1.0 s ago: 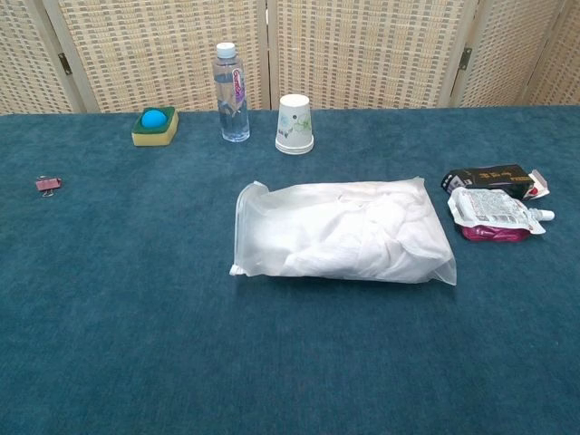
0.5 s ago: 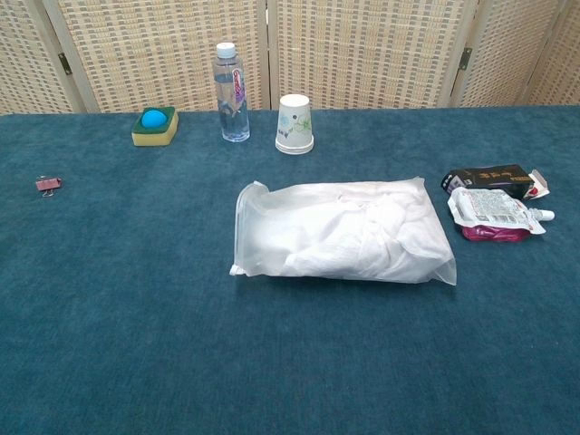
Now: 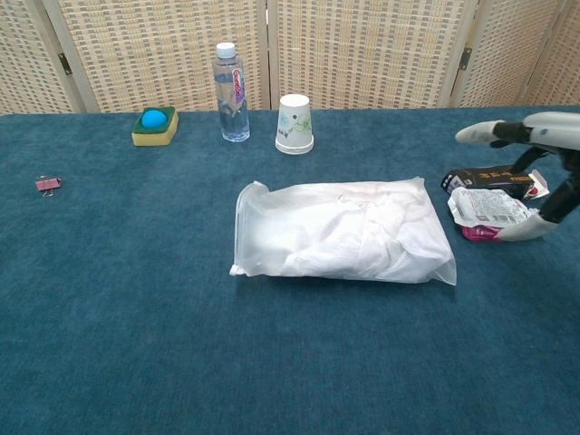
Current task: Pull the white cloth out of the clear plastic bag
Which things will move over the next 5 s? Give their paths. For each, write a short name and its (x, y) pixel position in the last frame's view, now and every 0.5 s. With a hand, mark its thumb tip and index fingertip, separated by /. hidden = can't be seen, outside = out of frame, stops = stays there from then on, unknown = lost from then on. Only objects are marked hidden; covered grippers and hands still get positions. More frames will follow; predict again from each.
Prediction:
white cloth: (350, 231) (348, 232) (339, 225) (328, 175) (313, 53) (267, 34) (255, 24) (249, 23) (242, 21) (244, 39) (248, 109)
clear plastic bag: (341, 231) (339, 232) (330, 224) (318, 172) (305, 51) (259, 33) (244, 23) (241, 23) (235, 21) (258, 42) (285, 117)
left robot hand: outside outside outside outside outside (57, 3)/(63, 0) (109, 19)/(116, 0) (115, 37)/(128, 4) (117, 30)/(129, 5) (124, 15)/(123, 0) (130, 54)/(105, 29)
right robot hand: (498, 236)/(457, 138) (421, 260)/(381, 174) (390, 252)/(358, 180) (371, 185)/(357, 131) (381, 77)/(365, 7) (350, 59)/(337, 0) (328, 47)/(317, 0) (321, 39)/(310, 0) (318, 34)/(307, 0) (340, 65)/(329, 11) (379, 127)/(358, 39)

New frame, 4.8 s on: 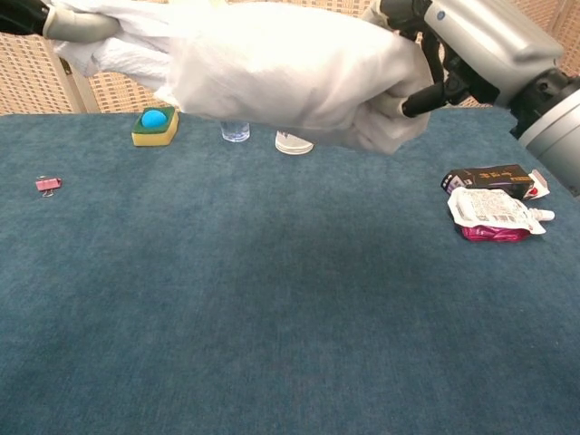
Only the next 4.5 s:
white cloth: (254, 69) (240, 169) (208, 232) (205, 233) (204, 232) (210, 211) (216, 208) (217, 228) (216, 252) (216, 265)
clear plastic bag: (295, 74) (272, 181) (238, 239) (236, 241) (243, 239) (282, 225) (398, 205) (491, 200) (496, 217) (508, 242)
left robot hand: (119, 27)/(111, 0) (147, 94)/(96, 72) (157, 162)/(116, 145) (148, 165)/(106, 147) (137, 169)/(95, 152) (107, 163)/(63, 149) (84, 153)/(39, 140) (68, 154)/(48, 109) (49, 167)/(79, 60) outside
right robot hand: (371, 101)/(358, 27) (391, 166)/(358, 57) (401, 203)/(361, 122) (361, 243)/(335, 189) (341, 244)/(332, 222) (387, 222)/(386, 215) (499, 179)/(497, 172) (578, 145)/(570, 108) (578, 150)/(560, 52) outside

